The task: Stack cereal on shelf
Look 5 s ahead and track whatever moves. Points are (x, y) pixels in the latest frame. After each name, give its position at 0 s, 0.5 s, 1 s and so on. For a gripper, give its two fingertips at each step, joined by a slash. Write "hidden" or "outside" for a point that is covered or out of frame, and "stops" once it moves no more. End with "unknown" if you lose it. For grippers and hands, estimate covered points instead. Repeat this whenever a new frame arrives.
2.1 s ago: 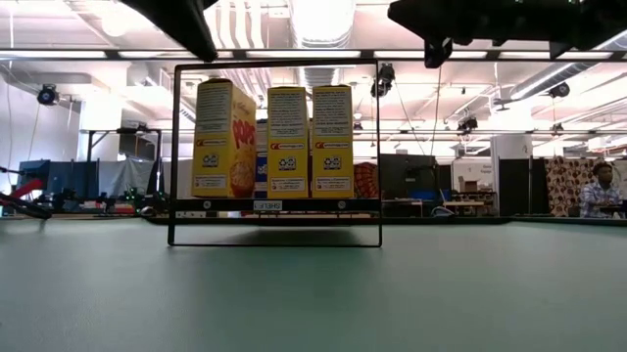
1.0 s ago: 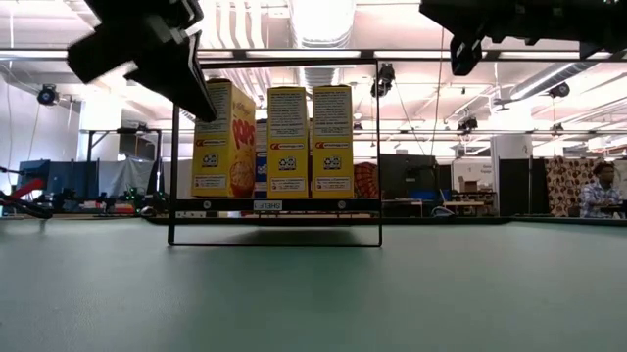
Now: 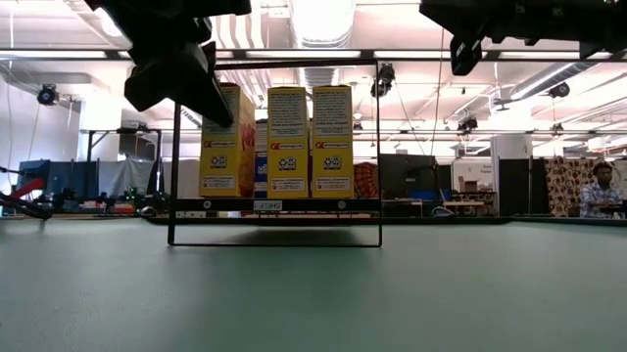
robot's left gripper: (230, 124)/(230, 124) (246, 42)/(246, 42) outside (228, 70)/(228, 70) (238, 98)/(238, 98) (244, 96)/(244, 96) (242, 62)/(242, 62) (218, 8)/(218, 8) (184, 11)/(184, 11) (167, 30)/(167, 30) (144, 15)/(144, 15)
robot's right gripper: (420, 3)/(419, 6) (420, 5)/(419, 7) (420, 5)/(419, 7) (420, 5)/(419, 7) (420, 5)/(419, 8) (420, 7)/(419, 9) (428, 14)/(427, 16) (471, 15)/(469, 17) (495, 33)/(492, 34) (495, 35)/(494, 36) (509, 36)/(507, 37)

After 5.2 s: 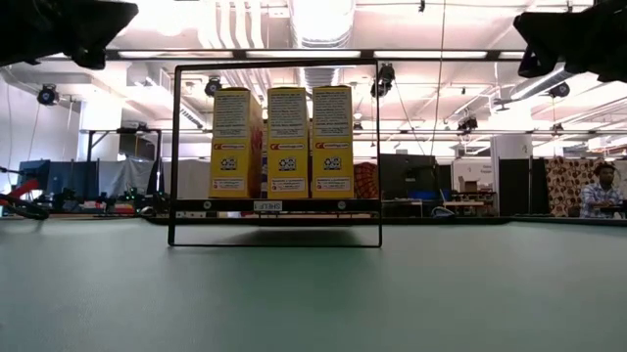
robot's left gripper: (137, 7)/(137, 7) (147, 40)/(147, 40) (148, 42)/(148, 42) stops

